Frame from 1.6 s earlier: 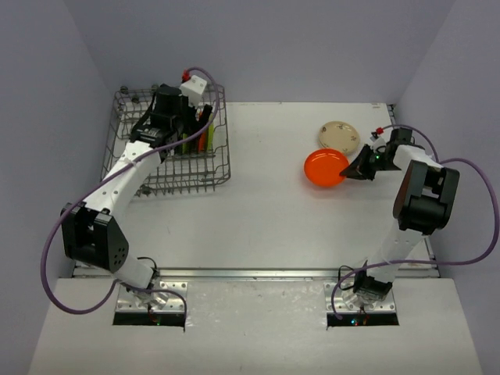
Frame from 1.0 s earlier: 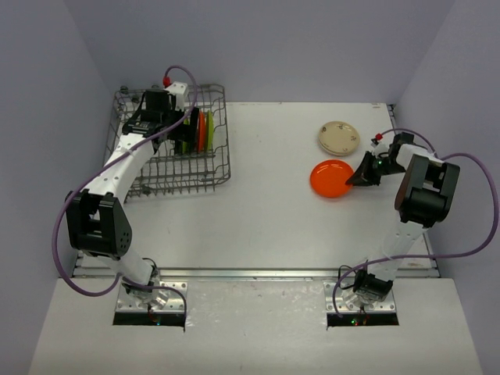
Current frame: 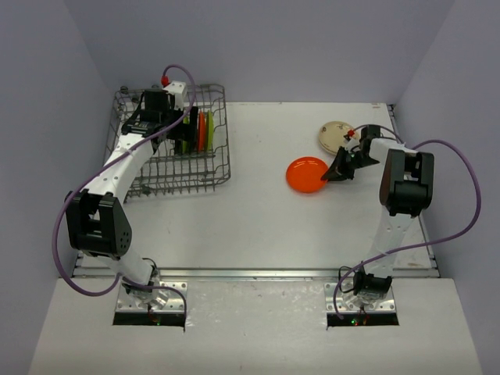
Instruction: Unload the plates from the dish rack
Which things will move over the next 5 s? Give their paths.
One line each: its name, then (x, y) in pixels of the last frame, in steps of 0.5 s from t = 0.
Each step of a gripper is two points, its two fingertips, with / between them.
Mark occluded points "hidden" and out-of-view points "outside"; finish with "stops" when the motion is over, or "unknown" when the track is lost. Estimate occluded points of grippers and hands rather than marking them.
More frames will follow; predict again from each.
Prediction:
black plate: (177, 133) (177, 133) (177, 133) (177, 132) (167, 119) (175, 124) (235, 196) (251, 202) (273, 185) (311, 173) (309, 181)
robot's left gripper: (167, 126)/(193, 133) (168, 126)/(190, 131) (166, 129)/(178, 130) (172, 131)/(176, 132) (169, 129)/(170, 128) (168, 97)/(168, 98) (226, 207)/(226, 207) (239, 209)/(239, 209) (247, 178)/(239, 199) (187, 102)/(212, 121) (171, 124)/(197, 131)
robot's right gripper: (322, 179)/(322, 179) (318, 185)/(326, 190) (320, 171)/(337, 179) (323, 163)/(341, 169) (321, 162)/(338, 169) (318, 157)/(334, 165) (297, 165)/(307, 169) (270, 196)/(274, 197) (288, 186)/(288, 186) (328, 176)/(328, 176) (321, 175)/(334, 182)

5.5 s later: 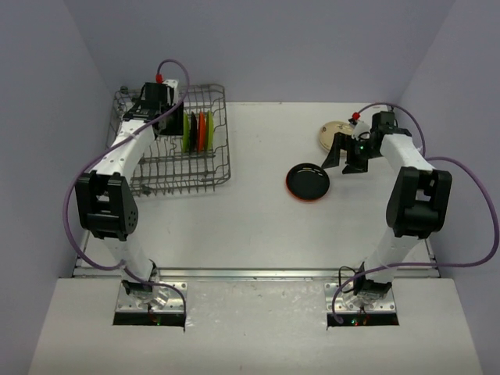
green plate: (185, 133) (185, 133) (184, 132) (160, 86) (223, 175) (247, 196) (261, 191) (300, 181) (309, 181) stops
robot's left gripper: (171, 129)/(180, 130) (177, 128)/(185, 129) (183, 127)/(184, 127) (171, 88)/(171, 88) (224, 196)/(224, 196) (237, 206)/(236, 207) (243, 177)/(236, 200) (191, 106)/(216, 124) (170, 122)/(189, 125) (181, 128)/(193, 129) (188, 129)/(190, 129)
robot's right gripper: (323, 167)/(341, 172) (323, 166)/(341, 171) (322, 167)/(339, 173) (320, 162)/(336, 168) (291, 168)/(303, 171) (263, 194)/(271, 194) (287, 182)/(287, 182) (322, 183)/(322, 183) (318, 175)/(336, 182) (322, 168)/(343, 172) (320, 168)/(340, 173)

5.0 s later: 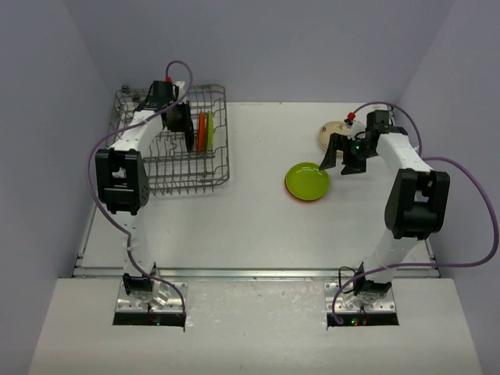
black plate: (189, 131) (171, 98) (219, 169) (244, 198) (255, 192) (276, 174) (311, 177) (307, 180) stops
orange plate: (202, 132) (202, 132) (202, 132) (202, 132) (202, 132) (202, 132) (202, 132) (202, 132) (202, 132) (201, 132) (193, 124)
robot's left gripper: (188, 129)/(191, 129) (174, 97)/(174, 97) (234, 163)/(234, 163) (234, 215)/(234, 216) (241, 207)/(241, 207) (247, 181)/(239, 203) (200, 103)/(224, 124) (183, 130)/(208, 136) (189, 123)/(198, 124) (195, 124)/(203, 125) (198, 127)/(199, 127)
robot's right gripper: (320, 168)/(340, 173) (317, 166)/(335, 172) (307, 154)/(320, 163) (275, 187)/(287, 192) (266, 199)/(269, 200) (291, 179)/(291, 179) (326, 181)/(326, 182) (319, 177)/(337, 185) (322, 166)/(341, 171) stops

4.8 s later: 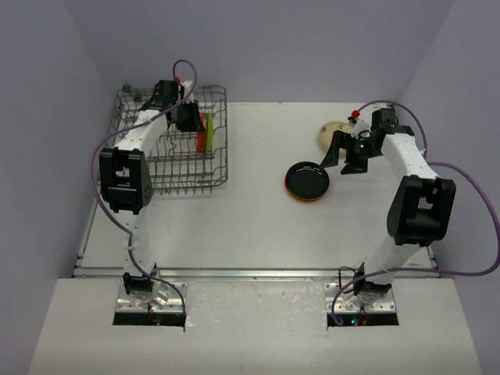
orange plate: (200, 132) (181, 113) (221, 177) (254, 212) (265, 202) (291, 182) (307, 175) (308, 179) stops
green plate: (209, 131) (209, 131) (209, 131) (209, 131) (209, 131) hidden (209, 131) (209, 131) (209, 131) (207, 131) (202, 121)
robot's left gripper: (201, 129)/(203, 129) (184, 112)/(184, 112) (240, 147)/(240, 147) (245, 222)/(245, 222) (249, 216)/(249, 216) (232, 124)/(243, 153) (190, 115)/(216, 128) (187, 120)/(212, 127) (198, 126)/(210, 128) (206, 134)/(210, 134) (207, 128)/(207, 128)
robot's right gripper: (321, 166)/(340, 172) (320, 163)/(338, 170) (314, 153)/(329, 160) (281, 184)/(295, 186) (280, 198)/(280, 198) (313, 177)/(313, 177) (325, 173)/(325, 173) (319, 170)/(339, 174) (323, 160)/(344, 163) (322, 162)/(342, 165) (321, 165)/(340, 169)

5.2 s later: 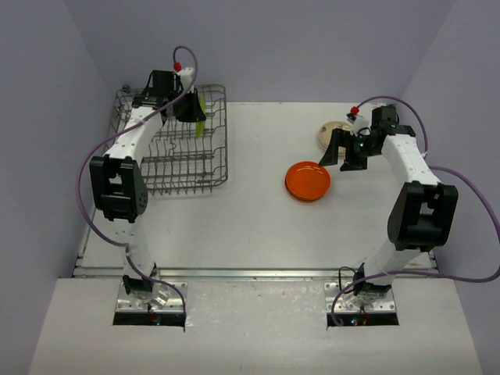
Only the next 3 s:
green plate: (200, 115) (247, 131) (258, 203) (268, 199) (289, 185) (306, 177) (312, 177)
robot's left gripper: (204, 117)/(204, 117) (238, 145)/(238, 145) (246, 216)/(246, 216) (252, 215)/(252, 215) (249, 158)/(252, 187) (196, 134)/(222, 150) (185, 148)/(211, 158)
robot's right gripper: (320, 164)/(339, 169) (316, 159)/(332, 165) (287, 191)/(300, 194) (282, 201)/(286, 200) (309, 186)/(309, 186) (327, 177)/(327, 177) (320, 173)/(339, 178)

